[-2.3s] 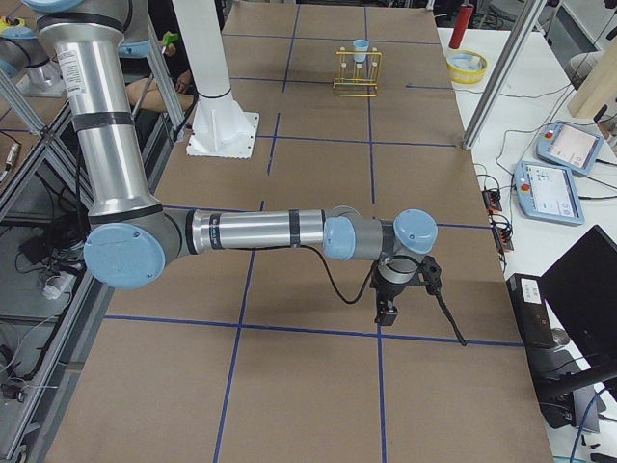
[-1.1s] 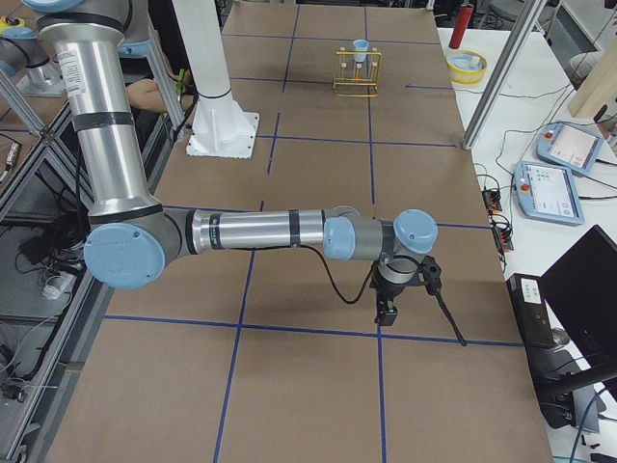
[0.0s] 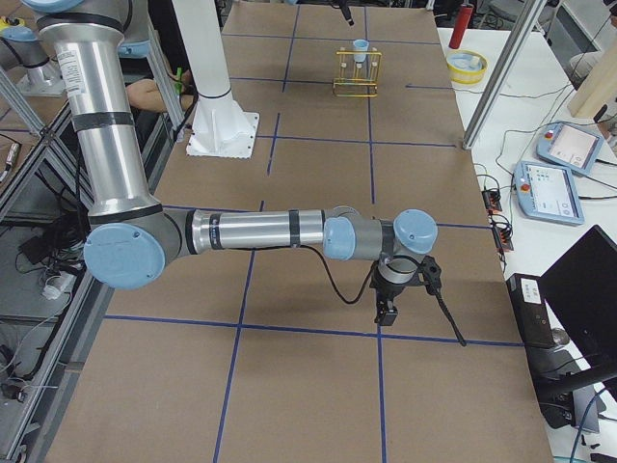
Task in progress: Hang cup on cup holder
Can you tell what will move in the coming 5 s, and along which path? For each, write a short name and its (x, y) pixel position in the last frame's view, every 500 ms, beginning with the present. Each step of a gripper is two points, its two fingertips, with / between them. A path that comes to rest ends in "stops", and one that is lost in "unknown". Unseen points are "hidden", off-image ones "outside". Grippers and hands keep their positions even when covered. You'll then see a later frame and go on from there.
robot's left gripper: (348, 19)/(351, 28) (345, 31)/(349, 39) (344, 40)/(349, 49) (347, 40)/(353, 49) (350, 43)/(356, 52) (353, 47)/(360, 57) (354, 49)/(361, 59) (355, 52)/(362, 62) (355, 52)/(362, 62) (356, 51)/(362, 60) (363, 45)/(369, 51)

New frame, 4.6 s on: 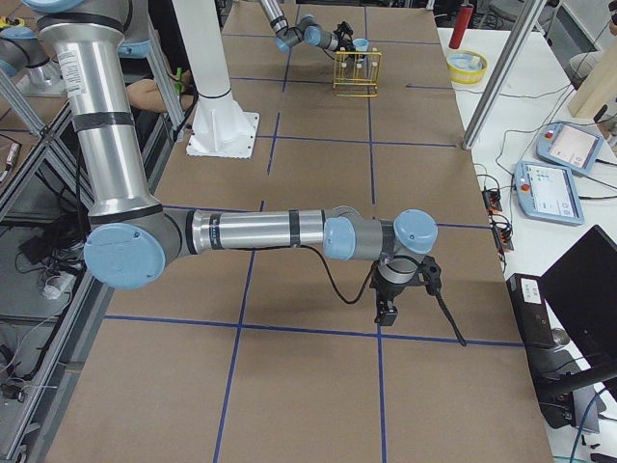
light blue cup: (361, 50) (362, 36) (362, 22) (358, 11) (356, 6) (356, 6) (355, 5) (355, 12) (355, 22) (354, 30) (353, 33)
robot's left gripper: (357, 51)/(363, 60) (364, 44)/(369, 50) (360, 27)/(365, 31) (357, 17)/(361, 13) (354, 13)/outside (355, 8)/outside (356, 9)/outside (355, 18)/(360, 8) (356, 29)/(359, 21) (354, 36)/(358, 29) (354, 41)/(357, 35)

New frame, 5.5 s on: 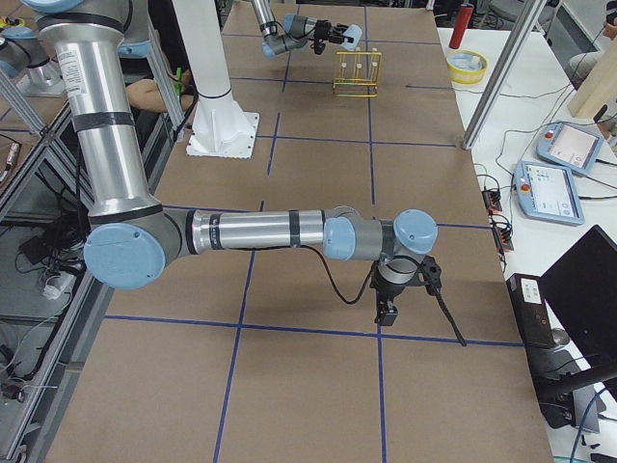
light blue cup: (352, 38) (346, 47) (341, 56) stops
robot's left gripper: (353, 44)/(356, 38) (352, 45)/(355, 39) (349, 47)/(354, 38) (348, 43)/(353, 35) (344, 32)/(349, 23) (340, 23)/(347, 13) (345, 17)/(354, 1) (349, 20)/(358, 0) (353, 20)/(363, 1) (357, 11)/outside (357, 2)/(365, 1)

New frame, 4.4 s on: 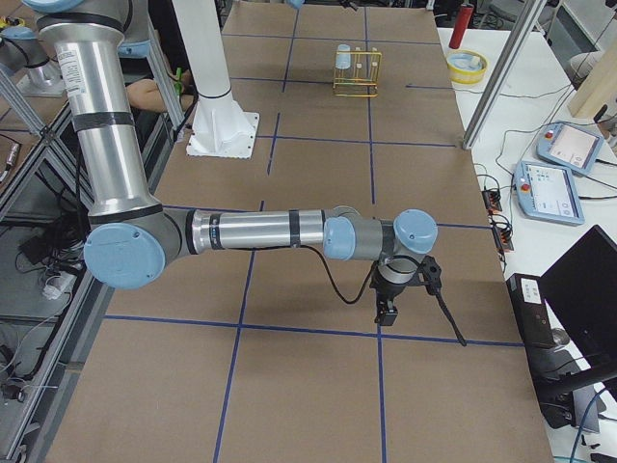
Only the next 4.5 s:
robot's left gripper: (356, 13)/outside (357, 3)/(366, 0) outside/(359, 3) outside/(345, 3) outside/(334, 3) outside/(332, 2) outside stops

